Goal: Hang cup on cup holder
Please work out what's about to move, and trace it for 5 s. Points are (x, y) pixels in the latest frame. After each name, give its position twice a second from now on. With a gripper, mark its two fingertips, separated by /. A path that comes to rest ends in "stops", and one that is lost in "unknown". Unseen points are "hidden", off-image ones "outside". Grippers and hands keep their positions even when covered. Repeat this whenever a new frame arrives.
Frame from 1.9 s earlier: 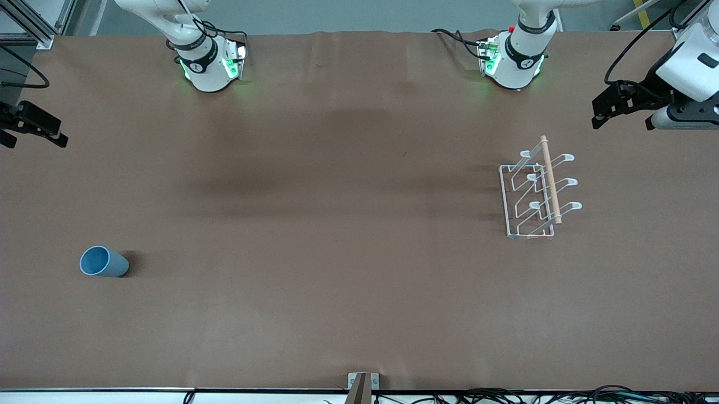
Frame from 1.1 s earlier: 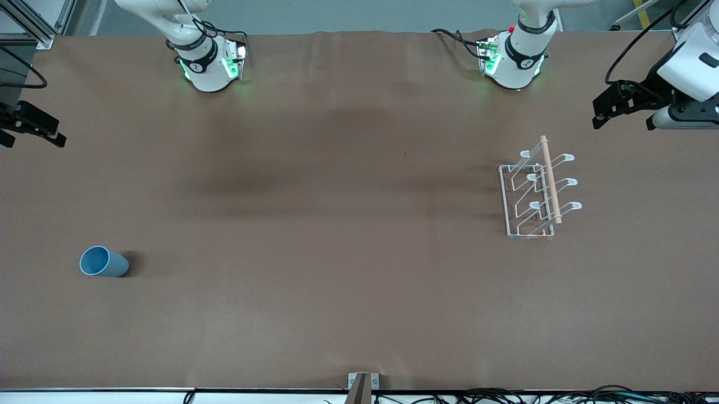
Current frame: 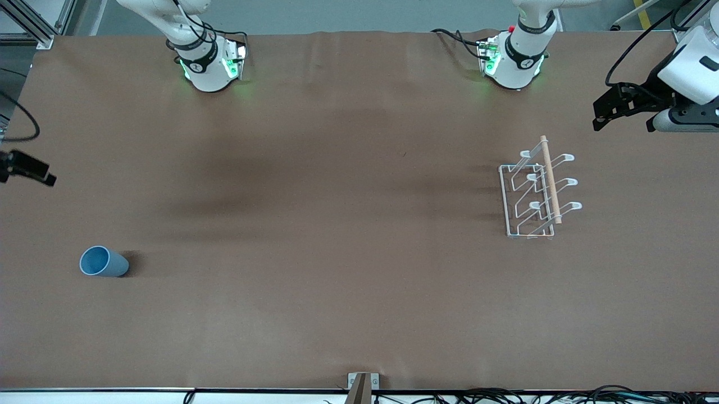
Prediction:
blue cup: (104, 263) (104, 263) (104, 263) (104, 263) (107, 258) (141, 229) (216, 190) (291, 159) (312, 150) (315, 147) (318, 144)
robot's left gripper: (597, 127)/(646, 128) (597, 129)/(646, 130) (596, 130)/(645, 131) (596, 130)/(645, 131) (596, 130)/(645, 131) (595, 130)/(644, 131) (584, 135)/(632, 137) (505, 127)/(552, 140) (420, 106)/(462, 129) (369, 100)/(404, 129) (331, 108)/(356, 140)
robot's right gripper: (8, 177)/(52, 181) (30, 227)/(65, 230) (65, 248)/(96, 252) (78, 252)/(97, 254) (89, 255)/(91, 255) (109, 234)/(111, 234) (201, 190)/(202, 190) (276, 162)/(276, 161) (298, 154)/(299, 153) (298, 155)/(299, 155) (304, 150)/(304, 150)

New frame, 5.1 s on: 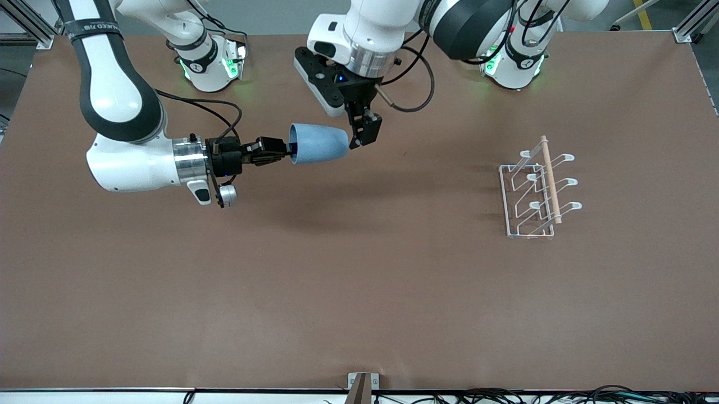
blue cup: (319, 144) (318, 144) (317, 145) (320, 149) (335, 160) (351, 171) (402, 189) (489, 207) (557, 209) (577, 204) (567, 201)
robot's left gripper: (330, 113)/(353, 145) (326, 123)/(344, 157) (322, 130)/(337, 163) (313, 140)/(325, 173) (314, 144)/(324, 172) (332, 154)/(342, 181) (399, 181)/(413, 208) (493, 189)/(506, 218) (577, 195)/(588, 226) (579, 184)/(586, 212) (569, 180)/(574, 207)
robot's right gripper: (304, 147)/(304, 146) (304, 144)/(304, 143) (303, 148)/(303, 147) (303, 148)/(303, 147) (302, 148)/(303, 146) (297, 149)/(302, 141) (247, 185)/(256, 177) (156, 209)/(177, 205) (31, 205)/(71, 200) outside/(46, 153) (10, 133)/(56, 136)

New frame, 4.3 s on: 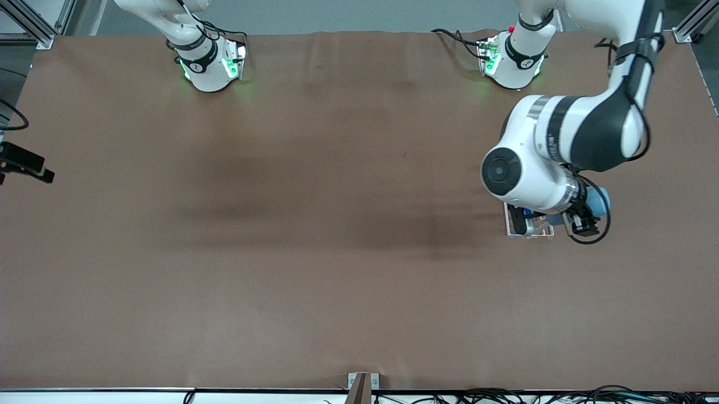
blue cup: (582, 205) (572, 202) (562, 199) (553, 196) (546, 201) (532, 208) (522, 213) stops
robot's left gripper: (587, 190)/(597, 219) (571, 180)/(576, 207) (563, 185)/(567, 211) (563, 188)/(567, 213) (557, 192)/(561, 216) (550, 191)/(558, 220) (523, 190)/(550, 216) (515, 184)/(558, 197) (549, 172)/(603, 177) (570, 150)/(622, 153) (583, 126)/(631, 127)
robot's right gripper: (4, 179)/(50, 178) (5, 132)/(55, 135) (14, 136)/(60, 139) stops

